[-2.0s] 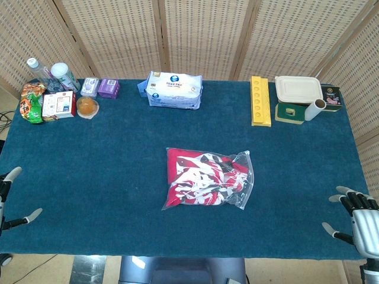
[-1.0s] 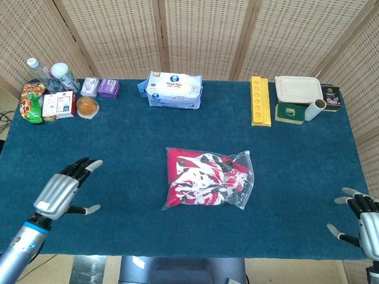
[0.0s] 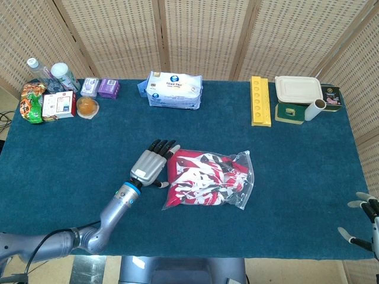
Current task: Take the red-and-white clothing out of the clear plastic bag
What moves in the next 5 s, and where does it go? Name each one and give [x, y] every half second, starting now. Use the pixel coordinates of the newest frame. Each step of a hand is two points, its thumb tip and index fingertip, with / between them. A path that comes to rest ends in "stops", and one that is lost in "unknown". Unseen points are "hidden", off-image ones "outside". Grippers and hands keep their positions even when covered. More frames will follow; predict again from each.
clear plastic bag: [208, 179] [208, 179] [208, 179] [211, 175] [210, 175] [210, 175] [210, 175] [210, 172] [207, 171] [216, 163] [218, 172]
red-and-white clothing: [205, 178] [205, 178] [205, 178] [208, 171] [207, 171] [207, 171] [207, 171] [208, 169] [205, 170] [213, 163] [215, 171]
left robot hand: [168, 184]/[179, 146] [174, 192]/[188, 153] [180, 203]/[197, 165] [177, 173]/[191, 137] [176, 166]/[193, 127] [177, 187]/[208, 159] [189, 189]/[218, 168] [201, 189]/[221, 172] [210, 182]/[221, 167] [205, 176]/[214, 154] [206, 184]/[218, 163]
right robot hand: [339, 228]/[348, 205] [340, 230]/[350, 206] [346, 232]/[356, 209] [339, 230]/[350, 207] [340, 230]/[351, 206] [345, 231]/[357, 208] [351, 232]/[364, 210] [354, 232]/[367, 210] [349, 230]/[362, 207] [344, 218]/[355, 193] [311, 207]/[315, 180]

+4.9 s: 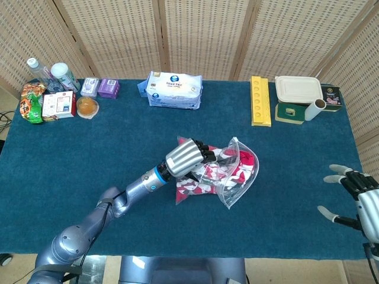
clear plastic bag: [216, 171] [223, 175] [229, 178] [232, 179] [234, 178] [234, 177] [235, 176] [237, 176] [237, 177] [238, 178] [238, 180]
red-and-white clothing: [214, 170] [221, 173] [226, 176] [229, 177] [231, 176] [231, 175] [232, 175] [233, 175] [234, 176] [234, 178] [234, 180]
left robot hand: [204, 183]/[216, 162] [214, 188]/[226, 167] [218, 191]/[231, 170] [221, 192]/[234, 172] [223, 191]/[236, 170] [223, 190]/[236, 169] [224, 189]/[237, 167] [226, 189]/[239, 167] [226, 189]/[239, 166] [227, 191]/[240, 167] [228, 192]/[241, 168]
right robot hand: [318, 206]/[324, 179] [284, 210]/[281, 182] [273, 206]/[269, 179] [270, 196]/[268, 171] [268, 191]/[271, 167] [266, 188]/[275, 168] [264, 192]/[272, 171] [261, 191]/[269, 170] [262, 189]/[269, 170] [262, 188]/[268, 169] [263, 184]/[268, 169]

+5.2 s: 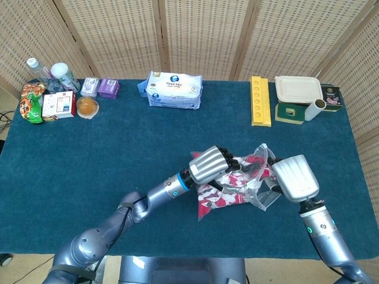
left robot hand: [228, 192]/[241, 169] [227, 193]/[240, 170] [226, 193]/[239, 170] [225, 191]/[238, 168] [224, 190]/[237, 167] [225, 191]/[237, 168] [223, 192]/[235, 167] [220, 191]/[236, 163] [213, 189]/[228, 160] [197, 179]/[213, 144] [180, 173]/[195, 142]
right robot hand: [264, 180]/[268, 169] [262, 180]/[265, 171] [261, 182]/[264, 173] [261, 184]/[265, 176] [259, 186]/[265, 178] [257, 185]/[263, 177] [256, 181]/[262, 175] [259, 182]/[264, 176] [259, 183]/[264, 177] [262, 184]/[265, 178] [268, 185]/[271, 179]

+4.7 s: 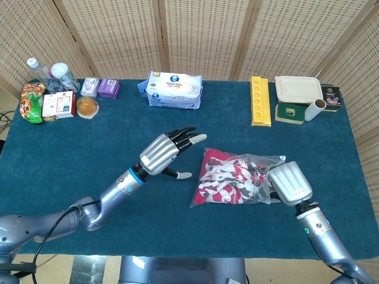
clear plastic bag: [238, 178] [241, 179] [245, 179] [247, 179] [248, 179] [245, 179] [231, 185] [218, 188] [215, 186] [210, 185] [200, 183]
red-and-white clothing: [236, 178] [240, 179] [244, 179] [246, 179] [247, 179] [244, 180] [229, 186] [219, 190] [219, 188] [217, 186] [216, 184]
left robot hand: [191, 175]/[207, 137] [172, 171]/[188, 146] [190, 164]/[207, 142] [207, 162]/[219, 144] [211, 163]/[219, 150] [209, 163]/[215, 153] [193, 167]/[196, 157] [175, 172]/[175, 167] [173, 169]/[172, 165] [168, 167]/[166, 164] [160, 164]/[157, 161]
right robot hand: [264, 184]/[266, 178] [271, 185]/[274, 179] [277, 186]/[280, 180] [279, 185]/[282, 179] [280, 185]/[284, 179] [277, 187]/[280, 181] [263, 196]/[265, 189] [258, 198]/[260, 191] stops

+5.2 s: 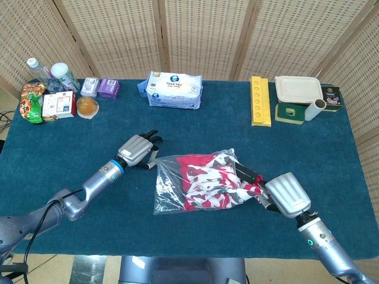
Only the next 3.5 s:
clear plastic bag: [195, 182] [182, 179] [146, 176] [137, 177] [137, 180] [137, 184] stops
red-and-white clothing: [217, 183] [220, 179] [235, 176] [242, 183] [247, 185] stops
left robot hand: [156, 162]/[153, 160] [141, 156]/[136, 155] [105, 152]/[99, 151] [91, 162]/[91, 148] [90, 165]/[92, 130] [90, 176]/[88, 137] [77, 186]/[70, 143] [47, 208]/[23, 166]
right robot hand: [258, 196]/[261, 190] [263, 193]/[266, 187] [278, 186]/[283, 182] [290, 190]/[294, 185] [301, 204]/[296, 169] [307, 209]/[300, 168] [307, 209]/[304, 171] [315, 209]/[313, 178]

